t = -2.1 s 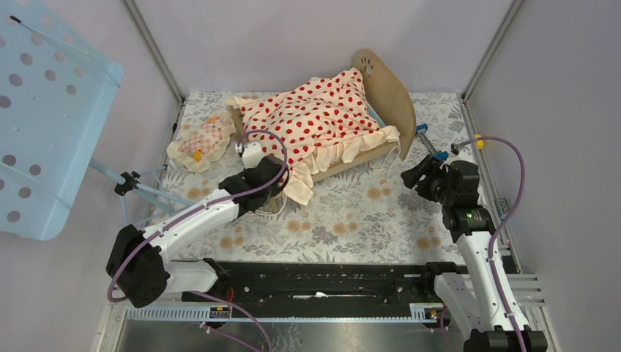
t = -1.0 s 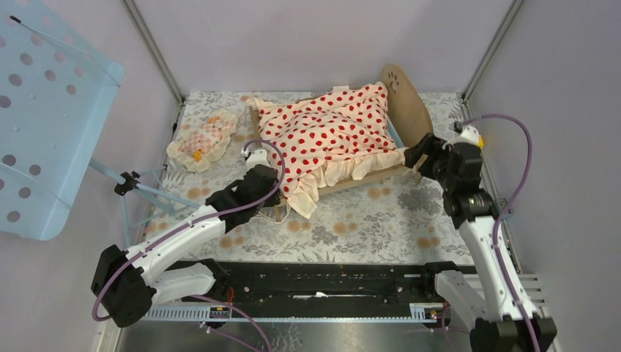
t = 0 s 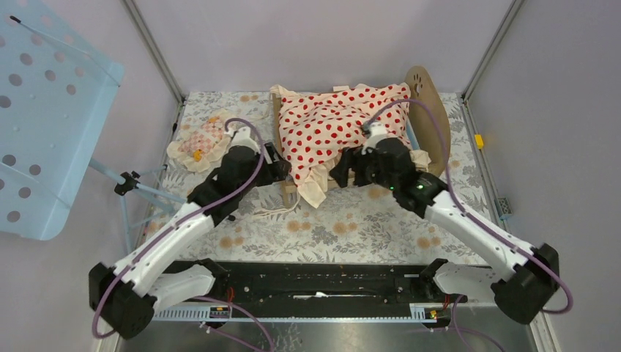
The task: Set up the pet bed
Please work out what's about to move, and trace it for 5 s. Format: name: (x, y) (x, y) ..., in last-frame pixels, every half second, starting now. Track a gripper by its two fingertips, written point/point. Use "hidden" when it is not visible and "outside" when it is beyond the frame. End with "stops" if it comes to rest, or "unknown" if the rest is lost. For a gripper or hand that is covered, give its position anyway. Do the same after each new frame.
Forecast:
robot's left gripper: (271, 169)/(290, 164) (257, 198)/(274, 194) (259, 195)/(276, 192) (274, 180)/(291, 181) (301, 167)/(316, 171) (306, 174)/(318, 178) (306, 175)/(317, 179) (305, 172)/(310, 173) (301, 171)/(313, 174) (303, 170)/(310, 171) (290, 162)/(296, 163)
robot's right gripper: (330, 173)/(351, 168) (298, 181)/(318, 175) (306, 166)/(308, 165) (325, 144)/(325, 144) (326, 143)/(326, 143) stops

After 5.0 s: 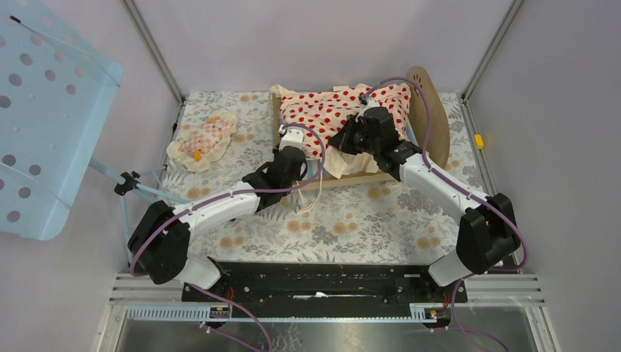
robot's left gripper: (289, 162)/(295, 163) (285, 157)/(289, 158) (287, 145)/(288, 145) (291, 135)/(291, 135) (288, 141)/(291, 142) (284, 155)/(288, 155) (276, 157)/(289, 157) (265, 157)/(279, 157) (254, 159)/(274, 158) (259, 169)/(283, 168) (265, 174)/(287, 173)
robot's right gripper: (330, 141)/(330, 141) (331, 141)/(331, 141) (331, 141)/(331, 141) (331, 143)/(331, 143) (330, 144)/(330, 144) (316, 148)/(316, 148) (308, 153)/(308, 153) (307, 154)/(307, 154) (297, 159)/(297, 159) (297, 162)/(303, 163) (309, 155)/(318, 153)

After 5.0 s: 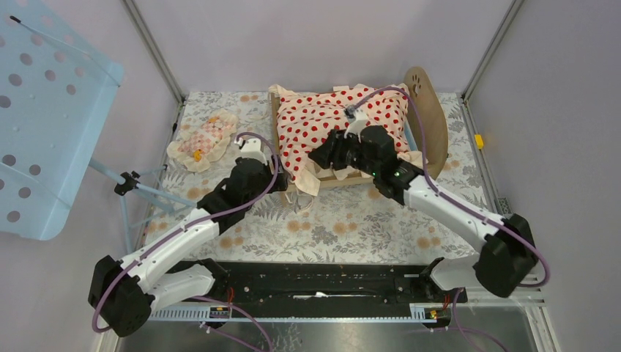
robot's left gripper: (265, 174)/(287, 173) (270, 179)/(286, 178) (271, 177)/(285, 176) (272, 169)/(284, 169) (271, 165)/(284, 165) (271, 165)/(284, 165) (269, 165)/(282, 166) (269, 165)/(282, 166) (274, 163)/(280, 163) stops
robot's right gripper: (309, 155)/(318, 153) (319, 198)/(324, 191) (304, 227)/(307, 218) (288, 219)/(290, 212) (280, 209)/(284, 201) (279, 205)/(283, 197) (282, 210)/(282, 210) (287, 214)/(289, 210) (284, 200)/(293, 190) (280, 200)/(291, 188) (272, 202)/(283, 190)

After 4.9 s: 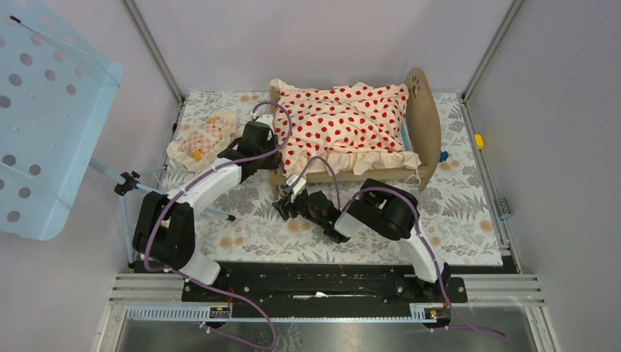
robot's left gripper: (274, 161)/(280, 161) (274, 161)/(280, 161) (274, 161)/(280, 161) (274, 161)/(280, 161) (274, 161)/(280, 161) (272, 162)/(278, 162) (270, 162)/(280, 162) (272, 158)/(277, 157) (279, 147)/(289, 146) (270, 138)/(291, 136) (242, 159)/(267, 157)
robot's right gripper: (273, 202)/(284, 190) (270, 204)/(277, 195) (279, 226)/(282, 218) (287, 246)/(287, 239) (299, 243)/(301, 234) (305, 197)/(313, 192) (308, 221)/(314, 216) (306, 221)/(312, 215) (309, 219)/(318, 211) (292, 214)/(301, 208) (289, 211)/(298, 207)

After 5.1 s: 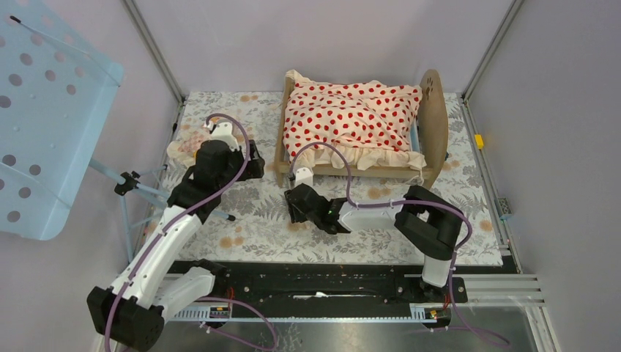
robot's left gripper: (238, 163)/(263, 161) (234, 174)/(259, 172) (233, 172)/(258, 170) (232, 172)/(258, 170) (232, 172)/(257, 170) (232, 172)/(257, 170) (231, 172)/(257, 170) (231, 172)/(257, 170) (231, 172)/(256, 170) (224, 174)/(253, 169) (250, 170)/(275, 172)
robot's right gripper: (290, 210)/(299, 206) (291, 210)/(299, 208) (298, 211)/(298, 211) (301, 228)/(301, 228) (301, 229)/(301, 229) (291, 240)/(298, 235) (306, 215)/(316, 210) (304, 212)/(313, 207) (300, 207)/(308, 203) (305, 206)/(305, 206) (302, 195)/(302, 195)

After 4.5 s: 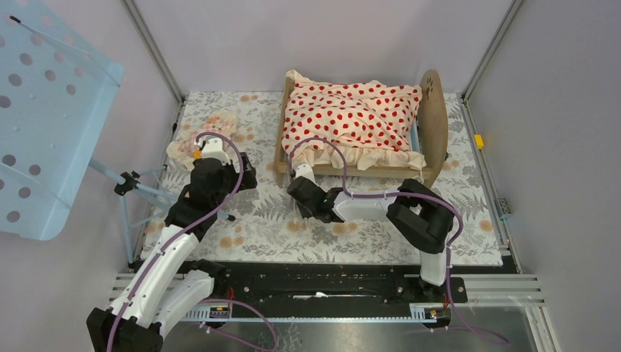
robot's left gripper: (226, 173)/(255, 170) (251, 170)/(275, 172) (263, 182)/(282, 188) (253, 186)/(275, 187) (251, 187)/(274, 186) (258, 197)/(279, 194) (270, 204)/(282, 198) (280, 204)/(287, 199) (283, 204)/(290, 199) (285, 204)/(291, 200) (290, 204)/(296, 201)
robot's right gripper: (306, 206)/(306, 206) (300, 194)/(300, 194) (286, 187)/(286, 187) (281, 196)/(281, 196) (285, 193)/(294, 195) (302, 187)/(314, 187) (293, 184)/(301, 184) (289, 176)/(299, 177) (295, 172)/(306, 174) (307, 176)/(318, 178) (302, 180)/(315, 181)

